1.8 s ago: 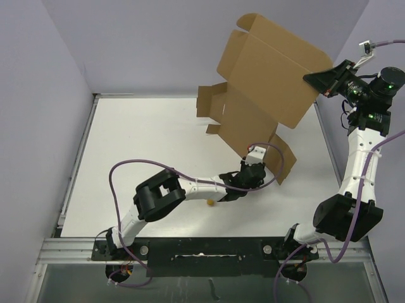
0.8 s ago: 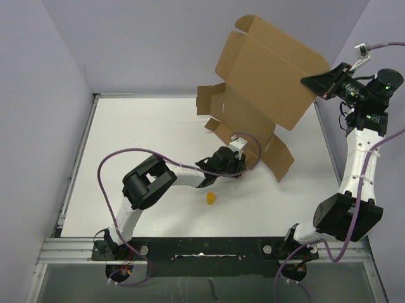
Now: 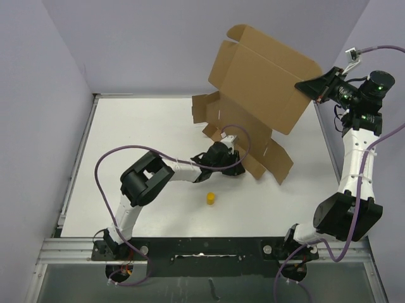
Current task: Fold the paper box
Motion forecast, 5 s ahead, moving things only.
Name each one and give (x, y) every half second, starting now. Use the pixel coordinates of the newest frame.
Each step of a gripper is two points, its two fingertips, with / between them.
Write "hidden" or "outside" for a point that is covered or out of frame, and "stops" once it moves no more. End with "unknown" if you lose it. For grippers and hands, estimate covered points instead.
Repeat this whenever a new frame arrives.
brown cardboard box: (256, 100) (254, 104) (254, 104) (254, 104) (254, 104) (254, 104) (253, 103) (253, 102) (253, 103) (250, 104) (245, 101)
robot's left gripper: (241, 169)/(245, 170) (258, 186)/(260, 187) (265, 187)/(267, 189) (263, 180)/(265, 182) (262, 187)/(264, 189) (253, 178)/(255, 180) (246, 170)/(248, 171) (243, 173)/(244, 174) (231, 174)/(238, 180) (161, 123)/(179, 129) (159, 128)/(173, 133)
robot's right gripper: (296, 84)/(296, 84) (296, 84)/(296, 84) (295, 85)/(296, 85) (295, 85)/(296, 85) (295, 85)/(296, 85) (295, 85)/(296, 85) (295, 85)/(296, 85) (295, 86)/(296, 86) (294, 88)/(295, 88) (298, 77)/(299, 76) (293, 75)/(294, 74)

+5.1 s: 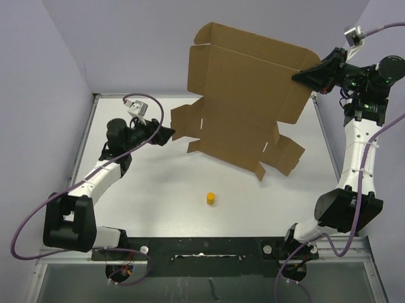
brown cardboard box: (244, 100) (243, 95) (240, 98) (238, 97) (236, 96) (235, 95) (238, 91) (241, 95) (243, 113) (244, 105) (249, 78)
robot's left gripper: (161, 125)/(174, 130) (187, 130)/(199, 134) (218, 116)/(228, 108) (223, 113)/(230, 102) (221, 122)/(229, 109) (223, 109)/(226, 104) (224, 102)/(225, 101) (214, 135)/(221, 127) (177, 144)/(186, 142) (176, 174)/(182, 168) (180, 160)/(186, 155)
robot's right gripper: (292, 76)/(293, 74) (285, 74)/(286, 73) (282, 76)/(282, 76) (279, 81)/(279, 82) (278, 80)/(278, 80) (268, 91)/(268, 92) (270, 92)/(270, 93) (286, 80)/(286, 80) (285, 83)/(286, 83) (284, 75)/(284, 75) (287, 58)/(288, 59)

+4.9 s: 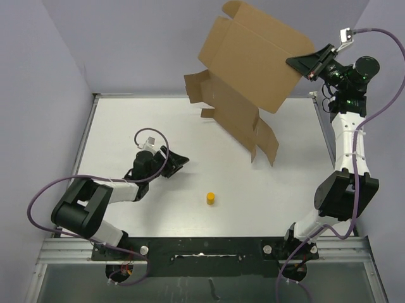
brown cardboard box: (249, 78) (244, 79) (243, 76) (241, 84) (238, 94) (236, 104) (229, 110) stops
robot's left gripper: (182, 164)/(187, 159) (153, 137)/(166, 134) (150, 95)/(166, 104) (163, 96)/(172, 102) (176, 110)/(176, 110) (179, 135)/(180, 135) (149, 131)/(163, 136) (148, 131)/(152, 136) (173, 130)/(176, 143) (182, 133)/(184, 150) (186, 143)/(189, 161)
robot's right gripper: (286, 60)/(287, 60) (289, 55)/(289, 55) (287, 57)/(287, 57) (285, 59)/(285, 59) (282, 63)/(282, 62) (272, 75)/(273, 74) (268, 85)/(268, 83) stops

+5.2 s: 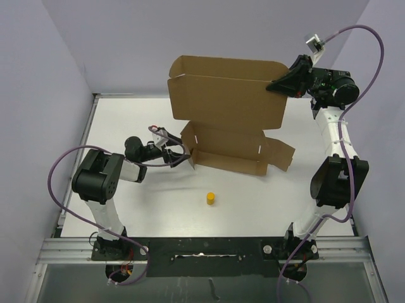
brown cardboard box: (230, 112) (228, 110) (226, 106) (227, 102) (227, 102) (227, 101) (224, 91) (213, 104) (214, 120) (215, 139) (214, 149)
small yellow cylinder: (211, 198) (211, 198) (211, 198) (211, 198) (211, 198) (211, 198) (211, 198) (211, 198) (211, 198) (209, 206) (204, 225)
robot's left gripper: (185, 142)/(190, 155) (185, 137)/(190, 146) (183, 133)/(187, 140) (177, 132)/(184, 142) (166, 142)/(180, 151) (166, 135)/(175, 137) (164, 135)/(165, 136) (153, 145)/(154, 145) (150, 132)/(150, 132) (166, 146)/(166, 146) (162, 158)/(162, 158)
robot's right gripper: (266, 87)/(266, 86) (263, 88)/(263, 87) (262, 88)/(262, 86) (263, 87)/(263, 86) (265, 86)/(265, 85) (265, 85)/(265, 84) (265, 74)/(265, 73) (253, 77)/(254, 76) (258, 65)/(259, 64) (247, 98)/(247, 97) (243, 114)/(243, 114)

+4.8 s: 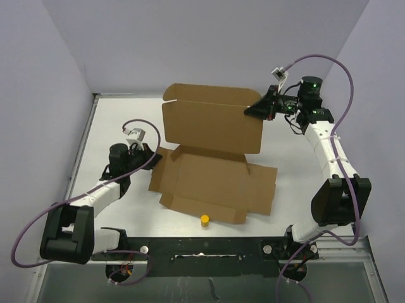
brown cardboard box: (214, 154) (216, 139) (221, 127) (220, 139) (219, 139) (223, 130) (224, 132) (224, 130) (222, 125) (218, 122) (216, 123)
small yellow cylinder: (205, 221) (202, 230) stops
robot's left gripper: (161, 155)/(162, 155) (164, 136)/(164, 137) (177, 127)/(178, 127) (173, 138)/(174, 138) (175, 133)/(176, 134) (172, 135)/(173, 136) (168, 135)/(172, 136) (153, 91)/(163, 100) (175, 97)/(175, 98) (176, 94)/(176, 94) (174, 92)/(175, 93)
robot's right gripper: (244, 112)/(244, 111) (251, 91)/(251, 90) (249, 90)/(249, 89) (245, 101)/(246, 100) (248, 94)/(249, 93) (255, 81)/(255, 80) (253, 91)/(254, 90) (254, 86)/(254, 84) (254, 82)/(254, 81) (254, 92)/(256, 88) (253, 97)/(253, 95)

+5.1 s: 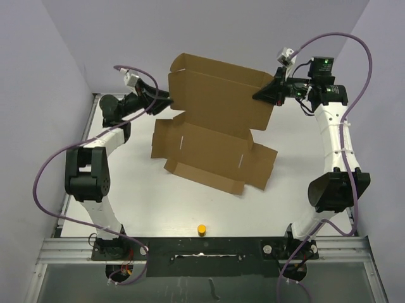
brown cardboard box: (215, 124) (220, 114) (222, 110) (221, 112) (221, 112) (224, 110) (223, 110) (222, 110) (222, 110) (220, 111) (218, 112)
small yellow cylinder: (202, 230) (202, 230) (202, 230) (202, 230) (202, 230) (196, 224) (133, 162) (125, 163) stops
robot's left gripper: (170, 94)/(173, 99) (167, 130)/(178, 139) (191, 206)/(207, 212) (193, 222)/(210, 228) (196, 227)/(208, 232) (194, 223)/(200, 225) (130, 162)/(136, 160) (121, 163)/(127, 161) (118, 161)/(132, 156) (139, 119)/(156, 127) (160, 115)/(162, 117)
robot's right gripper: (253, 96)/(254, 94) (259, 84)/(259, 83) (257, 91)/(258, 89) (257, 91)/(258, 90) (259, 91)/(259, 89) (262, 89)/(263, 88) (262, 91)/(263, 89) (262, 90)/(263, 89) (261, 91)/(262, 89) (259, 91)/(260, 90) (257, 91)/(258, 89)

